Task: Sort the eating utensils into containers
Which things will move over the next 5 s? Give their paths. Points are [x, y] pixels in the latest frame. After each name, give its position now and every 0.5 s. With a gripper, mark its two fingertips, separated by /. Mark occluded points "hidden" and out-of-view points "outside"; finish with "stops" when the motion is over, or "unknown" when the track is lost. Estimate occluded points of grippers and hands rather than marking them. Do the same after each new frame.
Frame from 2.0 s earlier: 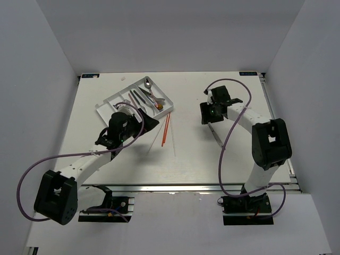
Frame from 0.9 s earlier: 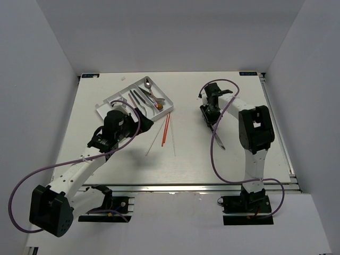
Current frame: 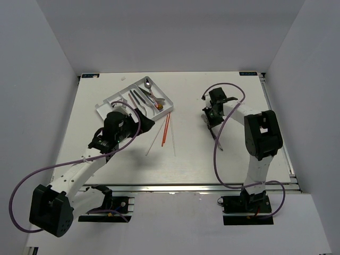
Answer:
silver table knife: [212, 132] [205, 138] [199, 138] [198, 137] [198, 137] [199, 137] [196, 138] [198, 140] [200, 143] [199, 144] [190, 144]
robot's left gripper: [141, 127]/[154, 122] [151, 129]/[162, 124] [152, 132]/[164, 126] [149, 132]/[162, 127] [149, 133]/[162, 128] [149, 133]/[162, 128] [148, 133]/[161, 128] [149, 131]/[161, 126] [155, 132]/[167, 126] [164, 134]/[175, 128] [170, 131]/[178, 123]
robot's right gripper: [209, 128]/[209, 128] [200, 133]/[200, 133] [196, 134]/[197, 133] [191, 129]/[193, 128] [190, 130]/[194, 129] [191, 132]/[194, 131] [192, 133]/[194, 133] [193, 134]/[194, 134] [198, 137]/[198, 137] [193, 136]/[193, 136] [183, 138]/[184, 138]

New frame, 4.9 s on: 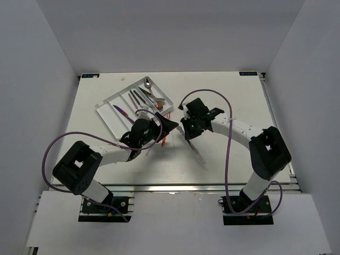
silver table knife: [191, 145] [186, 144] [181, 145] [163, 133] [136, 116] [121, 108] [122, 114] stops
robot's left gripper: [169, 132]/[178, 124] [170, 133]/[177, 125] [172, 130]/[175, 128] [163, 123]/[163, 123] [121, 85]/[121, 85] [113, 96]/[113, 96] [112, 102]/[122, 93] [104, 105]/[117, 95] [106, 128]/[120, 120] [112, 126]/[125, 118] [152, 125]/[162, 121]
robot's right gripper: [186, 138]/[187, 138] [180, 135]/[180, 135] [173, 137]/[174, 137] [171, 134]/[183, 127] [187, 130]/[200, 126] [186, 132]/[199, 127] [183, 131]/[196, 127] [173, 130]/[181, 128] [172, 129]/[177, 128] [181, 130]/[181, 130] [171, 129]/[171, 129]

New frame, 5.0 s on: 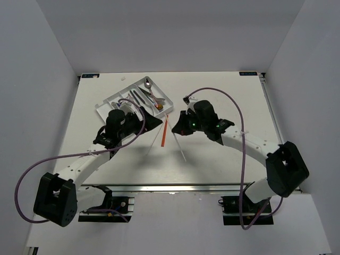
white chopstick: [175, 138] [165, 139] [134, 125] [107, 114] [110, 116] [113, 119] stops
robot's left gripper: [151, 125]/[161, 121] [159, 119]/[159, 119] [127, 104]/[128, 103] [93, 100]/[93, 99] [97, 102]/[99, 100] [95, 107]/[107, 97] [95, 129]/[109, 119] [96, 128]/[110, 119] stops
robot's right gripper: [173, 130]/[173, 130] [160, 129]/[160, 129] [172, 119]/[179, 119] [181, 124]/[189, 123] [179, 127]/[189, 126] [168, 125]/[183, 124] [167, 124]/[172, 124] [165, 128]/[169, 127] [165, 129]/[169, 129] stops

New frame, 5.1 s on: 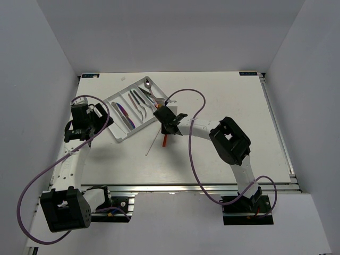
orange chopstick: [167, 132] [167, 132] [171, 133] [172, 133] [174, 133] [186, 135] [170, 128] [158, 125] [137, 118] [116, 116] [114, 124]
robot's left gripper: [97, 128]/[112, 119] [98, 129]/[112, 119] [98, 129]/[112, 120] [98, 129]/[112, 120] [98, 129]/[112, 120] [112, 125]/[126, 117] [151, 121]/[161, 116] [155, 117]/[157, 116] [139, 102]/[139, 102] [105, 113]/[105, 113] [99, 118]/[110, 110]
robot's right gripper: [166, 130]/[169, 130] [165, 131]/[173, 130] [169, 132]/[176, 131] [171, 132]/[177, 132] [173, 134]/[175, 134] [187, 135]/[187, 135] [166, 124]/[166, 124] [158, 128]/[158, 128] [158, 124]/[169, 124] [169, 125]/[183, 124] [167, 127]/[182, 125]

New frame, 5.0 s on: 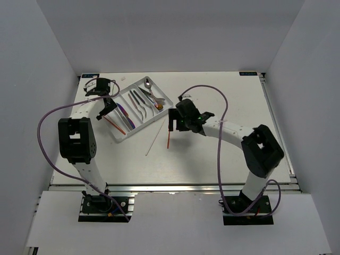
orange chopstick: [169, 133] [169, 133] [169, 133] [176, 133] [154, 127] [147, 125] [122, 114] [112, 121] [108, 125] stops
robot's left gripper: [100, 118]/[110, 111] [94, 114]/[109, 104] [97, 126]/[112, 118] [118, 125]/[132, 118] [147, 118]/[156, 114] [151, 117]/[151, 116] [120, 103]/[120, 103] [100, 119]/[108, 113] [127, 107]/[143, 103] [138, 138]/[153, 140] [145, 147]/[154, 148]
robot's right gripper: [169, 127]/[184, 126] [164, 128]/[172, 128] [168, 139]/[170, 138] [176, 139]/[176, 139] [157, 133]/[157, 133] [151, 133]/[151, 133] [162, 125]/[177, 125] [170, 127]/[186, 128] [174, 126]/[190, 125] [179, 138]/[194, 132] [181, 141]/[195, 134]

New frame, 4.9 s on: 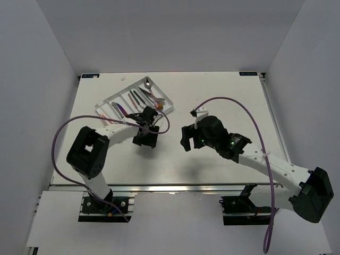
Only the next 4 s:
white chopstick: [156, 137] [162, 136] [171, 130] [136, 118] [115, 118] [113, 123] stops
robot's left gripper: [142, 145]/[153, 147] [157, 147]/[157, 147] [172, 148]/[172, 148] [123, 104]/[123, 104] [116, 118]/[116, 118] [118, 123]/[118, 123] [114, 127]/[123, 121] [88, 117]/[105, 107] [76, 131]/[93, 120]
robot's right gripper: [181, 142]/[195, 135] [183, 140]/[198, 133] [192, 131]/[208, 127] [190, 130]/[207, 126] [189, 131]/[205, 127] [188, 133]/[204, 128] [187, 133]/[203, 128] [206, 124]/[224, 123] [229, 120]/[249, 122]

